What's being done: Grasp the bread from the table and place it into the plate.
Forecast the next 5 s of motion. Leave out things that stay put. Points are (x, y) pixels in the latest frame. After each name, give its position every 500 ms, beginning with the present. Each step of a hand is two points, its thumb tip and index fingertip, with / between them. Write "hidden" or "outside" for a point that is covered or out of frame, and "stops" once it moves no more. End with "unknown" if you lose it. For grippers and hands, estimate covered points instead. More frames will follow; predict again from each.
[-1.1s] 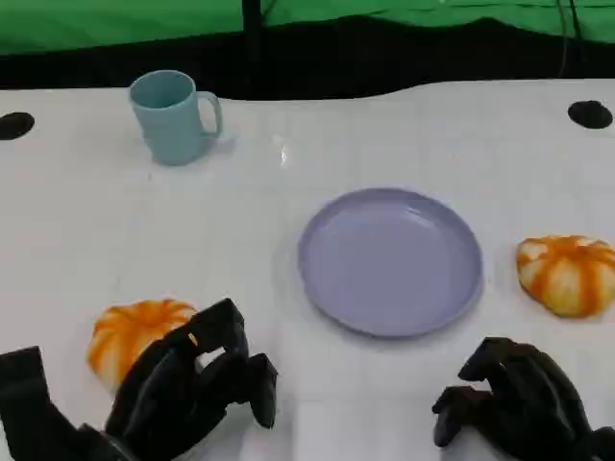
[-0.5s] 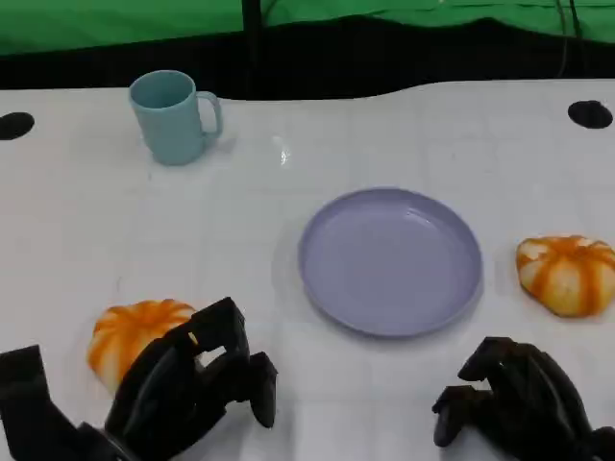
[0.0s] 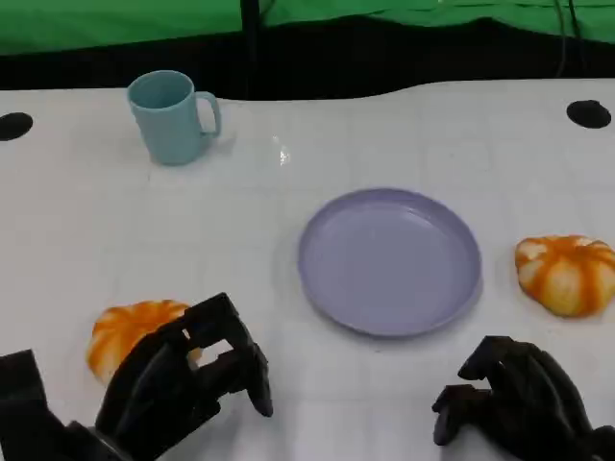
orange-striped round bread: (144, 346) (144, 346) (144, 346) (144, 346) (144, 344) (145, 342) (145, 339) (148, 334) (160, 318) (192, 279) (240, 240)
left black robot hand: (267, 415)/(258, 361) (235, 376)/(242, 371) (218, 372)/(205, 337) (187, 388)/(171, 314) (166, 392)/(166, 311) (158, 387)/(171, 308) (150, 382)/(176, 306) (159, 371)/(180, 301) (174, 356)/(190, 290) (202, 325)/(213, 257) (248, 289)/(256, 221)

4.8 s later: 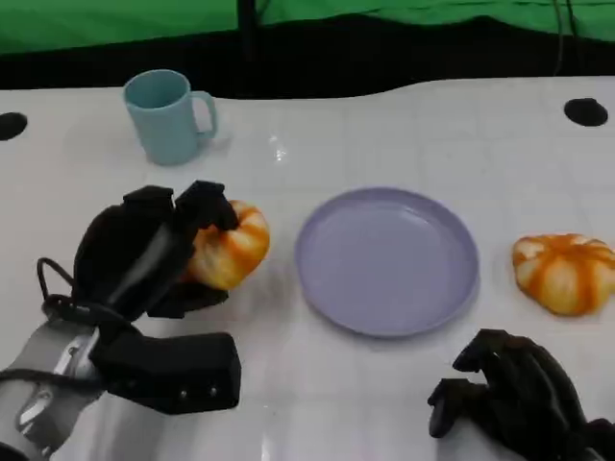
orange-striped round bread: (216, 246) (275, 232) (335, 218) (373, 220) (381, 247) (379, 260) (369, 263) (363, 265) stops
left black robot hand: (227, 296)/(233, 227) (280, 280)/(291, 213) (332, 264)/(350, 199) (366, 248)/(387, 194) (369, 233)/(393, 204) (366, 242)/(378, 218) (359, 269)/(351, 235) (353, 282)/(332, 251) (337, 304)/(313, 271) (266, 397)/(237, 336) (248, 421)/(213, 356)

